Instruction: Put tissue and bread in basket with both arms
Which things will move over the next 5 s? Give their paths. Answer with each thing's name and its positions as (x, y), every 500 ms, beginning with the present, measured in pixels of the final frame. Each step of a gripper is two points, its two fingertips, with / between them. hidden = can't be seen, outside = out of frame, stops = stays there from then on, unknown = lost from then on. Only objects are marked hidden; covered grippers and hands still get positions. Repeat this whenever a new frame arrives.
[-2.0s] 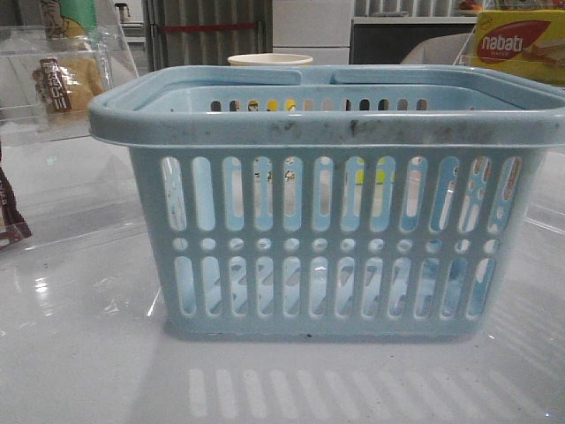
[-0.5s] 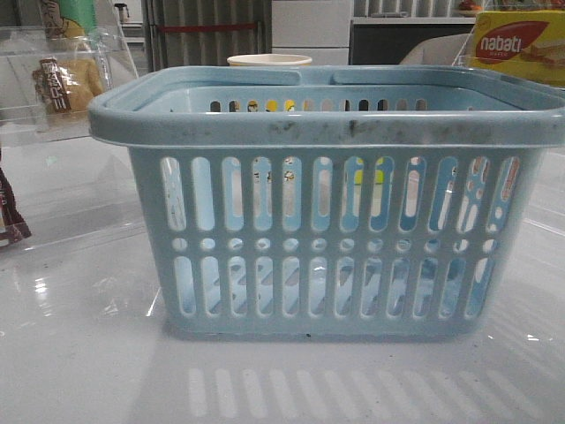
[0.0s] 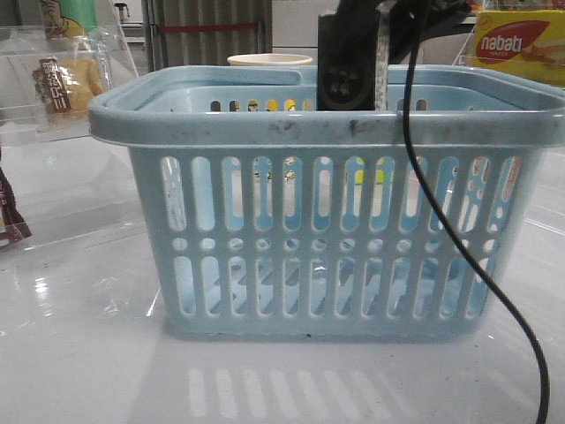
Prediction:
bread in clear wrapper: (72, 85) (72, 85) (72, 85) (72, 85) (72, 85) (72, 84) (72, 83) (68, 46) (164, 8) (290, 60) (300, 143)
black tissue pack: (352, 65) (401, 276) (402, 280) stops
left gripper: outside outside outside outside outside (68, 89)/(13, 97) (64, 103)/(34, 107) (50, 86)/(32, 88) outside outside (283, 33)/(245, 30)
right gripper: (335, 51)/(389, 59) (335, 28)/(403, 32) outside outside outside outside outside outside outside outside outside

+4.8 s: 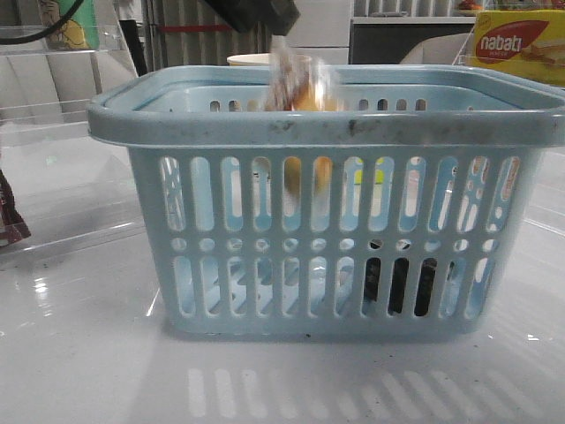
bread in clear wrapper: (303, 122) (297, 167) (292, 212) (286, 255) stops

